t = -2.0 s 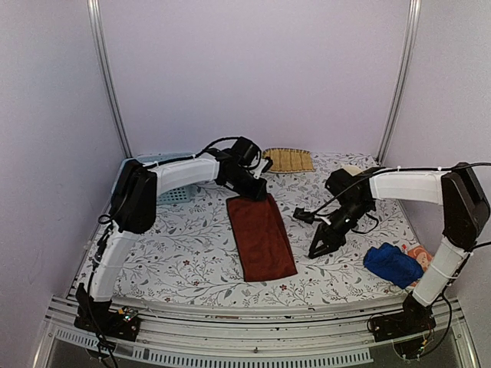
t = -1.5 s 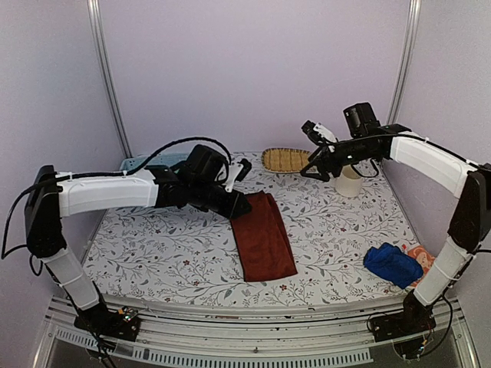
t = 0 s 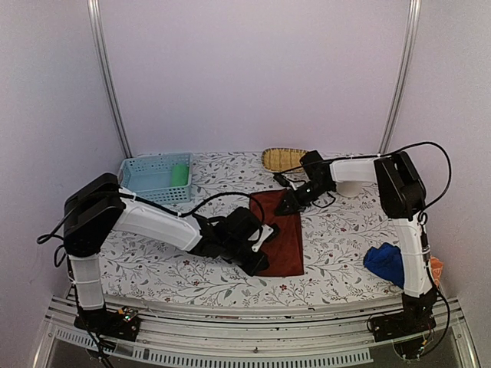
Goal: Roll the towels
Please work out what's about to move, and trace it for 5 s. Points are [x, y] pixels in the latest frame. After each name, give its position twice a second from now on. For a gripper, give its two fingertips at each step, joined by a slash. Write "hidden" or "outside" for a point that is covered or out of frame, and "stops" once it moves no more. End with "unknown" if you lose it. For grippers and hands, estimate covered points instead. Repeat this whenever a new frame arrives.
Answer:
robot's left gripper: [266, 266]/[268, 267] [253, 227]/[263, 238] [232, 227]/[245, 241] [221, 239]/[233, 252] [221, 242]/[233, 254] [225, 241]/[237, 255] [251, 261]/[258, 280] [277, 270]/[280, 286] [283, 273]/[284, 283] [279, 276]/[280, 283] [280, 276]/[280, 277]
robot's right gripper: [277, 212]/[281, 212] [300, 192]/[304, 184] [306, 262]/[304, 249] [298, 275]/[296, 260] [297, 279]/[295, 265] [294, 275]/[293, 271] [295, 275]/[294, 273] [300, 277]/[299, 276] stops

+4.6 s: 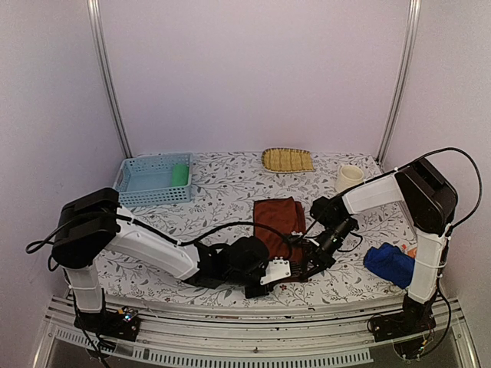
robot's left gripper: [278, 277]/[278, 281] [282, 272]/[282, 273] [278, 281]/[278, 281] [282, 278]/[282, 278] [278, 279]/[278, 279] [278, 279]/[278, 278] [278, 278]/[279, 278] [274, 272]/[278, 272] [247, 251]/[253, 261] [288, 262]/[291, 275] [288, 279]/[288, 282]
robot's right gripper: [301, 278]/[300, 277] [302, 278]/[302, 277] [303, 280]/[303, 279] [308, 277]/[307, 275] [319, 259]/[317, 254] [300, 277]/[298, 266] [292, 285]/[290, 274] [290, 280]/[290, 277] [296, 280]/[296, 279] [299, 277]/[299, 277] [300, 277]/[300, 277]

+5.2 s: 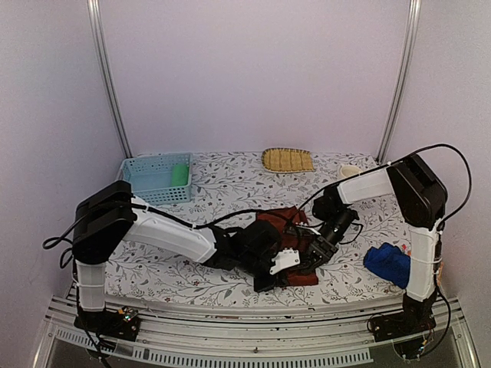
dark red towel: [286, 247] [286, 247] [285, 246] [285, 246] [287, 246] [288, 248] [290, 251] [291, 255] stops
robot's left gripper: [287, 281]/[287, 283] [285, 278]/[286, 278] [283, 276]/[283, 276] [283, 276]/[285, 276] [255, 244]/[261, 251] [281, 256]/[285, 270] [288, 274]/[289, 283] [291, 282]/[291, 283] [292, 280]/[293, 280] [294, 278]/[295, 278] [291, 275]/[292, 275]
robot's right gripper: [304, 271]/[302, 271] [325, 238]/[325, 230] [305, 282]/[302, 267] [297, 278]/[296, 274] [301, 276]/[301, 274] [302, 275]/[302, 275] [303, 276]/[302, 276] [310, 255]/[307, 249] [319, 270]/[317, 258] [306, 288]/[304, 276] [300, 280]/[300, 274]

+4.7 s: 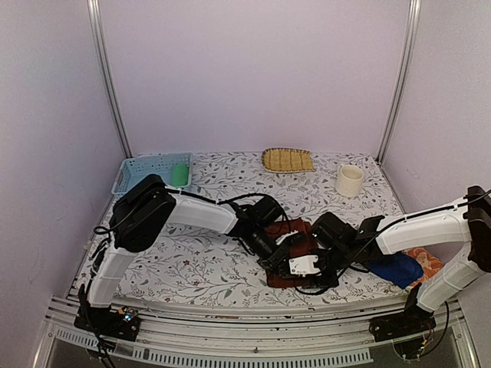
dark red towel: [292, 255] [290, 260] [289, 262] [291, 261] [292, 262] [297, 268] [296, 268] [295, 268] [293, 267] [288, 268] [286, 268]
robot's left gripper: [293, 277]/[294, 277] [284, 270]/[289, 270] [249, 253]/[256, 263] [288, 269]/[291, 285] [290, 278]/[290, 284] [293, 287]/[293, 291] [297, 283]/[298, 284] [294, 283]/[296, 284] [292, 282]/[295, 282] [260, 266]/[266, 272] [274, 266]/[281, 281]
robot's right gripper: [304, 287]/[302, 275] [298, 278]/[297, 275] [299, 286]/[298, 284] [300, 282]/[300, 282] [299, 282]/[299, 282] [312, 233]/[311, 229] [332, 232]/[330, 222] [320, 289]/[316, 275] [305, 286]/[303, 279] [298, 285]/[297, 281] [297, 279]/[297, 278]

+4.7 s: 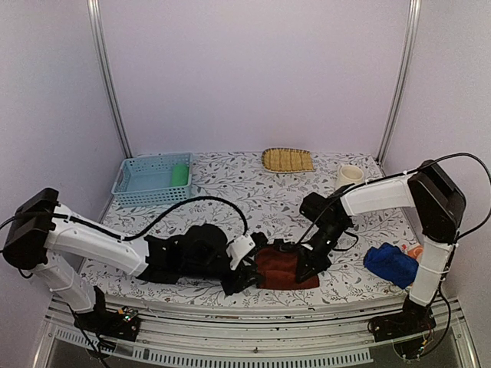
robot's left gripper: [257, 265]/[263, 277] [285, 269]/[288, 287] [285, 274]/[286, 283] [285, 276]/[286, 280] [286, 281]/[287, 285] [286, 279]/[287, 283] [292, 278]/[293, 280] [290, 275]/[292, 276] [289, 273]/[291, 274] [286, 270]/[291, 272] [253, 252]/[261, 259]
robot's right gripper: [298, 281]/[297, 279] [297, 278]/[297, 278] [297, 278]/[297, 278] [301, 258]/[301, 257] [300, 264]/[301, 263] [298, 240]/[299, 238] [325, 203]/[325, 194] [317, 266]/[314, 251] [305, 279]/[302, 263] [300, 279]/[298, 268] [291, 288]/[289, 282]

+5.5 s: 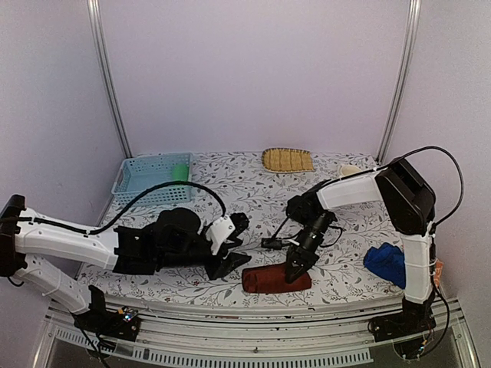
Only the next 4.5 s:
dark red towel: [276, 279] [277, 279] [277, 279] [276, 278] [268, 272] [263, 269] [263, 271] [263, 272] [264, 272] [270, 281]
robot's left gripper: [241, 243]/[250, 258] [271, 265]/[275, 285] [278, 274]/[279, 290] [278, 277]/[279, 285] [268, 268]/[269, 273] [263, 264]/[264, 265] [264, 266]/[265, 268] [263, 266]/[264, 267] [264, 265]/[265, 265] [241, 241]/[249, 248]
robot's right gripper: [288, 282]/[287, 280] [287, 282]/[286, 281] [286, 281]/[287, 280] [293, 265]/[292, 260] [317, 244]/[317, 234] [303, 261]/[301, 246] [286, 268]/[282, 251] [280, 279]/[275, 262] [277, 273]/[274, 261] [285, 282]/[282, 275]

